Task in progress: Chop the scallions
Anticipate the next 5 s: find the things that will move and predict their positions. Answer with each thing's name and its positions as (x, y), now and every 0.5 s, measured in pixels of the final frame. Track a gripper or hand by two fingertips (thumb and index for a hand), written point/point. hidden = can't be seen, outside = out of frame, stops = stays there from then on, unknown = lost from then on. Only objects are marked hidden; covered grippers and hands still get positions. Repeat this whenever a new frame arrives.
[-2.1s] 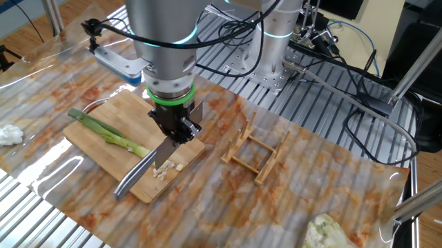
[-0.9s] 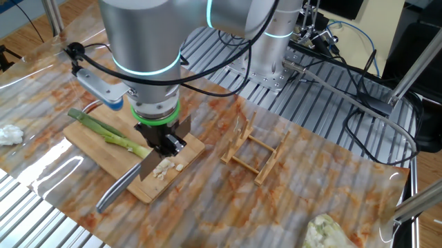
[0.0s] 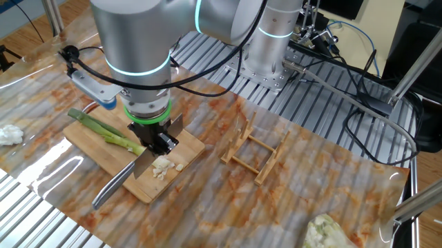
steel cleaver knife: (141, 161) (143, 159) (146, 158) (148, 161) (150, 165) (151, 168) (150, 164) (148, 159) (147, 157) (148, 163) (148, 164)
gripper: (157, 154)/(157, 154) (159, 152)/(159, 151) (160, 151)/(160, 151) (163, 161)/(163, 161) (164, 163)/(164, 162) (167, 161)/(167, 160) (165, 150)/(165, 150) (162, 149)/(162, 149) (162, 149)/(162, 149) (162, 161)/(162, 161) (162, 159)/(162, 159)

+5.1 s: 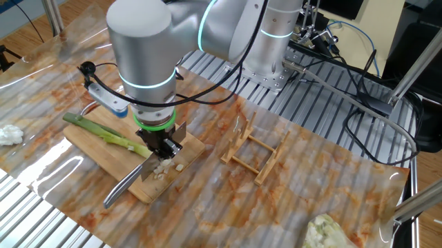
steel cleaver knife: (148, 165) (150, 156) (149, 150) (147, 150) (146, 152) (143, 156) (136, 161) (129, 167) (122, 172) (115, 178) (108, 183)
gripper: (165, 156)/(164, 156) (165, 142)/(165, 142) (163, 143)/(162, 143) (162, 145)/(162, 144) (161, 145)/(161, 144) (161, 159)/(161, 159) (160, 161)/(160, 161) (155, 164)/(155, 164) (144, 170)/(144, 170) (130, 176)/(130, 176) (121, 179)/(121, 179)

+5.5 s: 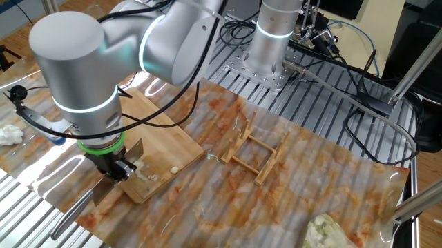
steel cleaver knife: (101, 189) (109, 184) (137, 163) (150, 157) (151, 158) (147, 156) (144, 144) (149, 143) (151, 144) (150, 145) (142, 147)
green scallion stalk: hidden (98, 132) (98, 132) (98, 132) (98, 132) (98, 132) (102, 132) (115, 131) (119, 131) stops
human hand: outside outside outside outside outside (98, 197)/(98, 177) (122, 166)/(123, 147) (147, 162)/(145, 147) (125, 185)/(122, 167) (82, 218)/(75, 196) outside
gripper: (118, 180)/(117, 180) (129, 174)/(129, 174) (164, 149)/(164, 149) (169, 150)/(169, 149) (169, 153)/(169, 152) (161, 141)/(161, 140) (158, 135)/(158, 135) (164, 134)/(163, 134) (167, 133)/(166, 133) (165, 133)/(165, 133) (153, 141)/(153, 141)

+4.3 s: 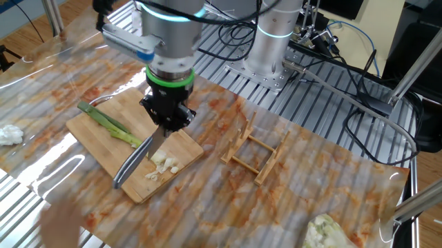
steel cleaver knife: (152, 145) (147, 145) (135, 149) (132, 151) (135, 152) (139, 153) (142, 154) (142, 156) (143, 158) (143, 159) (144, 154)
gripper: (166, 134)/(166, 134) (161, 137)/(160, 137) (151, 143)/(151, 143) (149, 143)/(148, 143) (152, 146)/(152, 145) (154, 146)/(154, 145) (158, 146)/(158, 146) (157, 147)/(157, 147) (158, 150)/(158, 149) (160, 154)/(160, 154) (159, 153)/(159, 153)

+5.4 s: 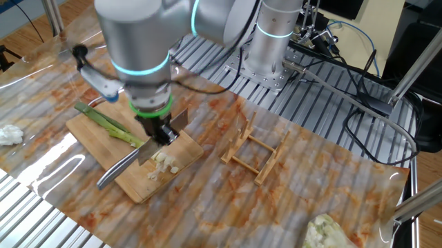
steel cleaver knife: (145, 149) (142, 149) (139, 149) (137, 148) (139, 152) (139, 152) (139, 153) (138, 152) (133, 149) stops
gripper: (162, 144)/(162, 143) (157, 144)/(157, 144) (154, 143)/(154, 143) (152, 143)/(152, 142) (154, 148)/(154, 148) (155, 153)/(154, 153) (156, 152)/(155, 152) (154, 145)/(154, 145) (149, 142)/(148, 142) stops

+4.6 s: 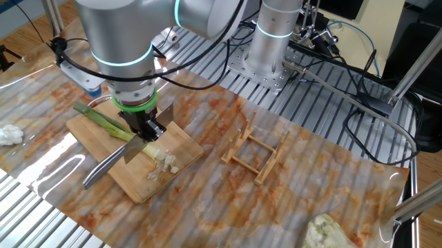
steel cleaver knife: (131, 147) (134, 149) (128, 156) (122, 163) (116, 170) (110, 177) (105, 185) (101, 188) (111, 177) (131, 153) (135, 151)
green scallion stalk: (113, 129) (113, 129) (111, 129) (109, 130) (107, 130) (105, 131) (102, 131) stops
gripper: (147, 141)/(147, 140) (151, 146)/(150, 145) (150, 154)/(150, 153) (147, 156)/(147, 156) (140, 163)/(140, 162) (129, 172)/(128, 172) (121, 178)/(120, 178) (118, 180)/(117, 180) (129, 169)/(128, 169) (154, 141)/(154, 141) (155, 140)/(155, 140)

